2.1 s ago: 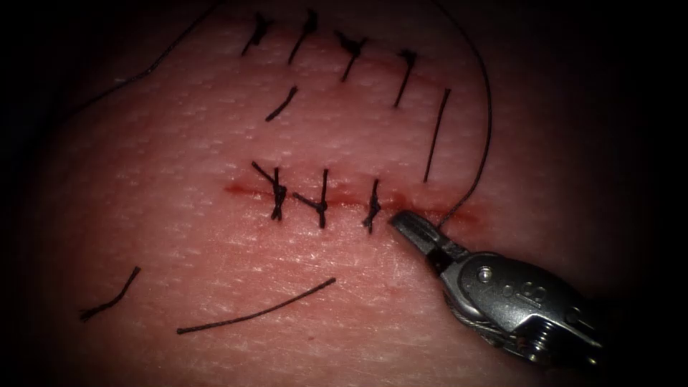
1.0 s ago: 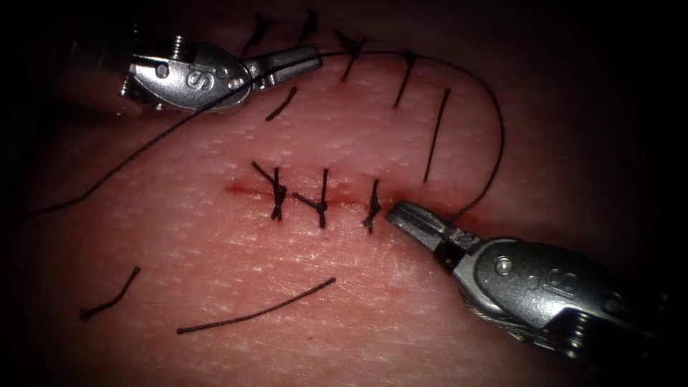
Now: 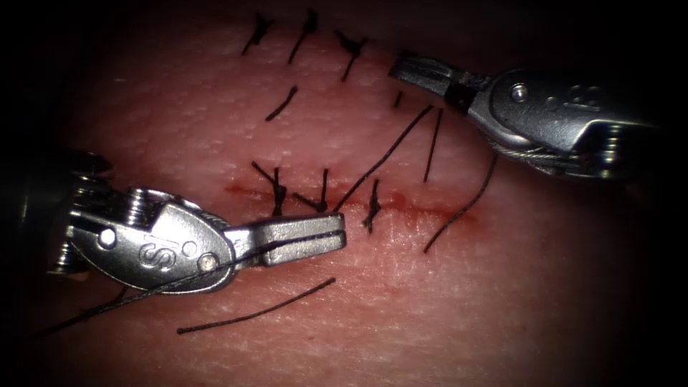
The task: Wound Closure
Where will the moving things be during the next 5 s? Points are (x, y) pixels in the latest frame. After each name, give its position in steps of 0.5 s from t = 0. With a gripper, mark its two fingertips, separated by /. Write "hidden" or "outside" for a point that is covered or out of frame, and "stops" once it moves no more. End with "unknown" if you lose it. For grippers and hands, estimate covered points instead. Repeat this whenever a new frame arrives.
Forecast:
long black suture thread: (349, 192) (375, 217) (371, 139) (384, 109) (377, 132) (374, 162) (376, 257) (373, 277) (371, 227) (373, 207) (375, 188)
left gripper: (343, 221)/(345, 240) (374, 236)/(374, 257) (388, 127)/(385, 152) (374, 72)/(371, 88) (371, 110)/(370, 125) (387, 157)/(384, 171) (408, 255)/(403, 270) (428, 278)/(423, 296) (438, 225)/(433, 244) (433, 192)/(429, 209) (428, 159)/(424, 175)
right gripper: (391, 73)/(398, 62) (323, 59)/(326, 48) (304, 200)/(306, 188) (300, 240)/(301, 229) (351, 226)/(353, 214) (358, 198)/(361, 186) (366, 140)/(372, 128) (367, 130)/(373, 118) (330, 174)/(335, 162) (323, 195)/(328, 183) (317, 216)/(322, 204)

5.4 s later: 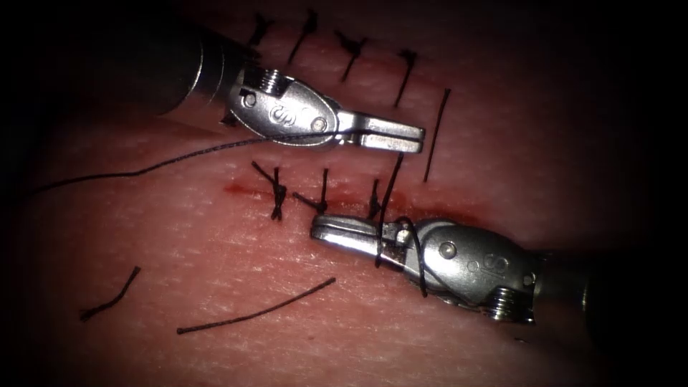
long black suture thread: (376, 172) (371, 193) (371, 247) (363, 249) (355, 240) (353, 231) (353, 219) (349, 187) (351, 182) (352, 176) (352, 176)
left gripper: (424, 133)/(420, 147) (410, 179)/(407, 192) (407, 244)/(404, 258) (414, 247)/(410, 262) (412, 239)/(409, 254) (407, 227)/(406, 241) (416, 213)/(414, 227) (419, 178)/(418, 192) (424, 172)/(423, 185) (429, 165)/(428, 178) (428, 164)/(427, 177)
right gripper: (312, 232)/(316, 220) (341, 207)/(346, 196) (375, 184)/(382, 172) (363, 166)/(371, 155) (343, 176)/(397, 132) (360, 169)/(416, 135) (406, 178)/(456, 149) (410, 142)/(459, 117) (406, 129)/(455, 106) (403, 117)/(452, 95) (406, 115)/(445, 97)

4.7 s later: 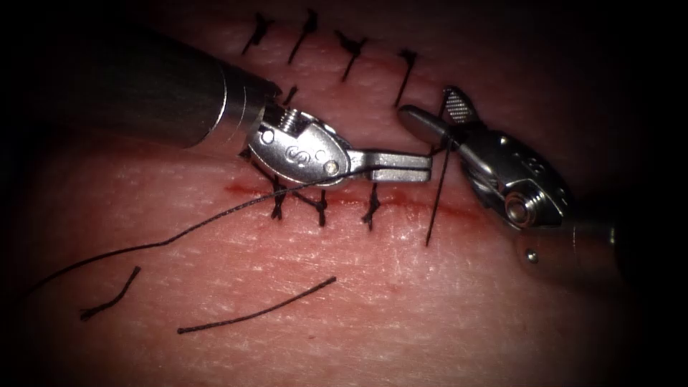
long black suture thread: (353, 174) (351, 177) (349, 180) (343, 158) (333, 120) (324, 83) (301, 51) (295, 28) (297, 22) stops
left gripper: (431, 162)/(430, 175) (426, 166)/(425, 179) (421, 169)/(419, 182) (424, 143)/(422, 156) (432, 96)/(431, 109) (441, 50)/(440, 62) (445, 8)/(445, 12) outside outside outside outside
right gripper: (402, 112)/(450, 90) (409, 117)/(441, 101) (415, 122)/(431, 112) (417, 144)/(426, 136) (415, 177)/(424, 168) (414, 210)/(423, 201) (409, 249)/(419, 240) (400, 287)/(411, 278) (396, 299)/(408, 292) (391, 313)/(404, 307) (380, 328)/(393, 322)

